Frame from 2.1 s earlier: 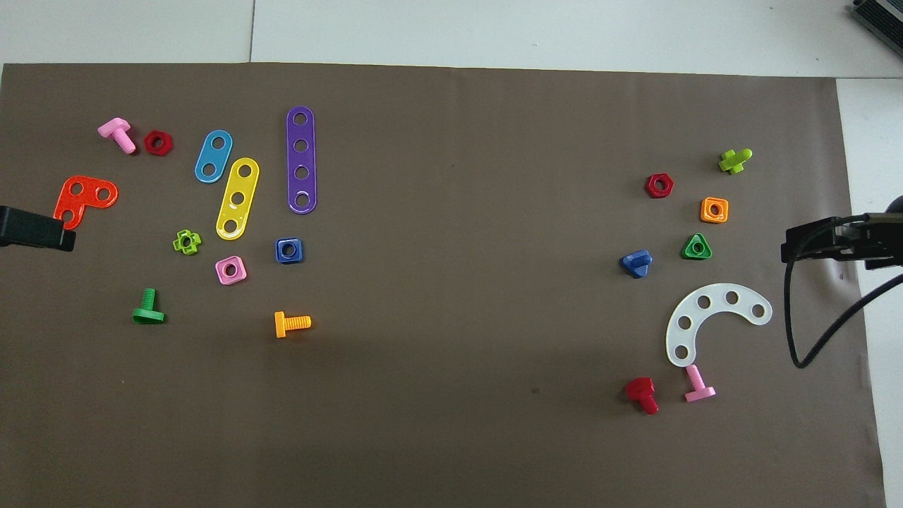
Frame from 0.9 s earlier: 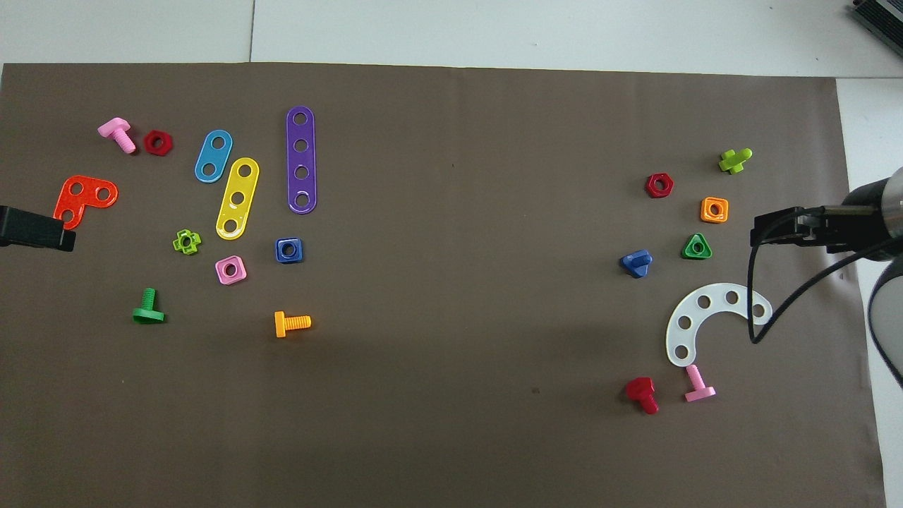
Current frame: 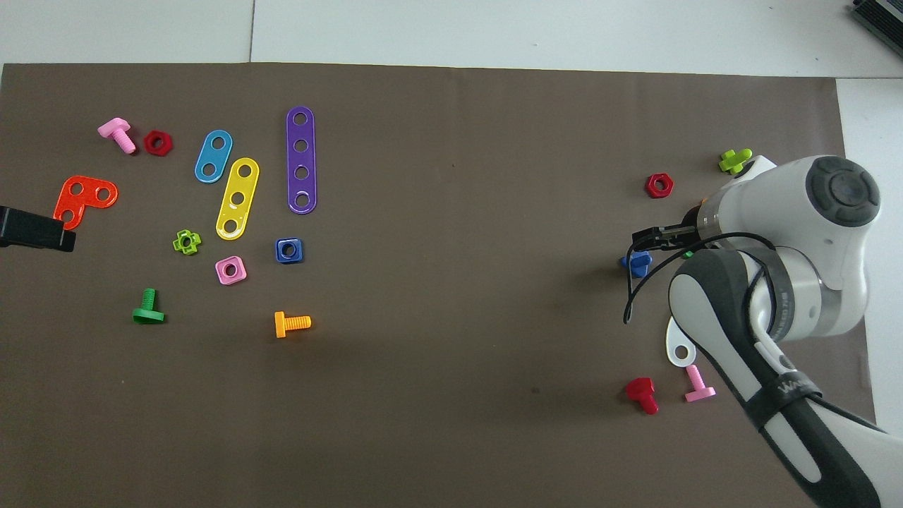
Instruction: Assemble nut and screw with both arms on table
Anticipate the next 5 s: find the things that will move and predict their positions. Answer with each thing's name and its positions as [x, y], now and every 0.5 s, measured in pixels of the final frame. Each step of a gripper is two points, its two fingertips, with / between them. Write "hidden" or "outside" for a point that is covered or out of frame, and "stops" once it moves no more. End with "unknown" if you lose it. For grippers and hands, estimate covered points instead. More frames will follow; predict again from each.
blue triangular-head screw: [636, 262] [636, 262] [636, 262] [637, 262] [638, 261] [644, 256] [655, 247] hidden hidden hidden hidden
robot's right gripper: [689, 242]/[638, 247] [661, 257]/[614, 264] [656, 258]/[622, 264] [654, 262]/[629, 266] [651, 263]/[632, 266] [645, 263]/[636, 265] [657, 243]/[647, 244] [599, 239]/[587, 239] [487, 250]/[475, 250] [442, 276]/[432, 275] [445, 277]/[435, 277]

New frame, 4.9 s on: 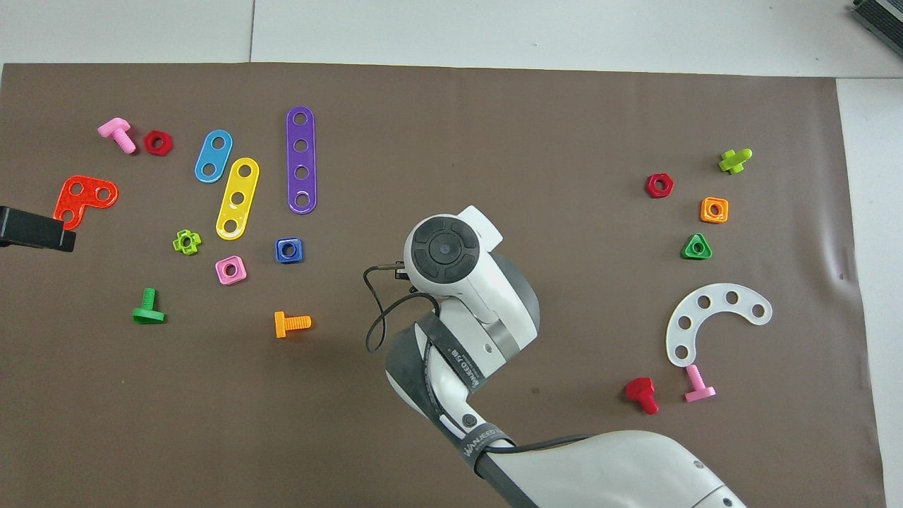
blue square nut: [289, 250] [289, 250] [289, 250] [289, 250] [289, 250] [289, 250] [289, 250] [287, 250] [294, 239] [314, 217] [394, 246]
robot's left gripper: [62, 240]/outside [62, 240]/outside [62, 240]/outside [70, 237]/outside [168, 222]/[99, 217] [273, 219]/[221, 219] [304, 229]/[257, 231] [304, 243]/[263, 247] [293, 238]/[270, 240] [323, 206]/[297, 211] [405, 236]/[379, 239]
robot's right gripper: [445, 276]/[435, 276] [453, 278]/[428, 277] [472, 264]/[420, 259] [592, 200]/[534, 186] [755, 194]/[688, 181] outside/[824, 218] [890, 243]/[809, 238] [876, 261]/[797, 253] stops

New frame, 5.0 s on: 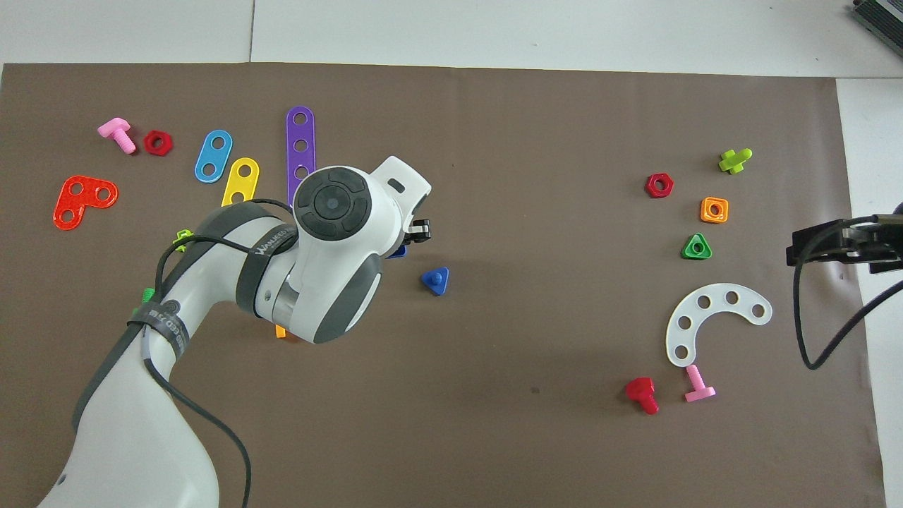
blue square nut: [394, 246] hidden hidden hidden hidden hidden hidden hidden hidden [436, 278] [436, 278]
robot's left gripper: [403, 235]/[377, 238] [441, 252]/[416, 254] [452, 265]/[427, 266] [454, 268]/[429, 269] [446, 271]/[421, 272] [450, 264]/[425, 265] [445, 270]/[421, 271] [454, 269]/[409, 271] [457, 262]/[405, 265] [434, 259]/[413, 261] [429, 264]/[425, 264]

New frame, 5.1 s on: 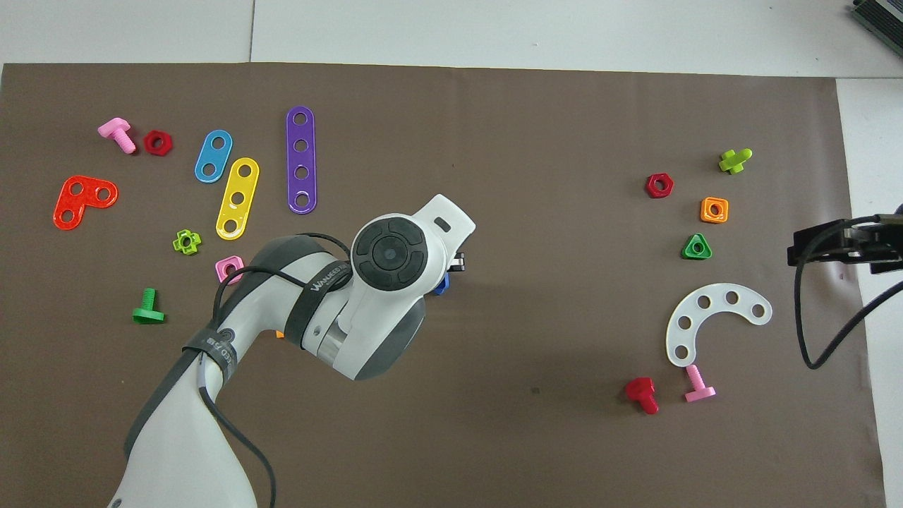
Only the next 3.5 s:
robot's left gripper: [430, 264]/[426, 264] [439, 263]/[435, 264] [444, 267]/[440, 267] [445, 267]/[433, 267] [408, 247]/[352, 250] [293, 224]/[230, 224] [178, 225]/[105, 220] [70, 218]/outside

